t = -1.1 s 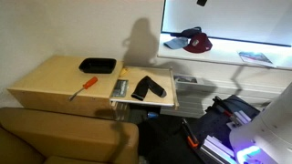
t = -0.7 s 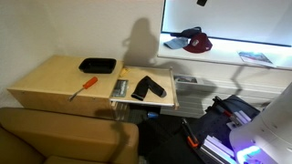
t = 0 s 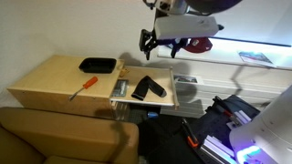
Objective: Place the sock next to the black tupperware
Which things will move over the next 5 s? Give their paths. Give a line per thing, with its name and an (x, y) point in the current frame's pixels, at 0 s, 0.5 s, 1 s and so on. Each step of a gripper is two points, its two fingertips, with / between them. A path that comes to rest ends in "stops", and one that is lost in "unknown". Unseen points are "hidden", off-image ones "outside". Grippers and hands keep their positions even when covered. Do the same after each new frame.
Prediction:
black sock: (148, 87) (148, 87) (148, 87) (148, 87) (148, 87) (148, 87) (148, 87) (147, 89) (146, 91) (132, 71) (116, 65)
robot gripper: (148, 60)/(173, 58) (151, 70)/(173, 71) (151, 76)/(171, 79) (144, 78)/(160, 83) (141, 78)/(153, 86) (142, 79)/(151, 88) (144, 81)/(149, 87) (145, 82)/(148, 86) (146, 82)/(148, 85) (132, 58)/(134, 60) (115, 51)/(117, 53)

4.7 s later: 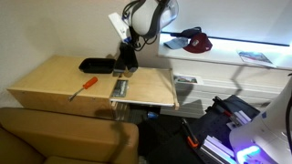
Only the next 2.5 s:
black sock: (126, 61) (111, 67) (96, 73) (93, 78) stops
robot gripper: (125, 46)/(127, 49) (110, 53)/(112, 55) (96, 59)/(97, 61) (91, 67)/(93, 70) (87, 54)/(95, 60) (85, 37)/(99, 47)

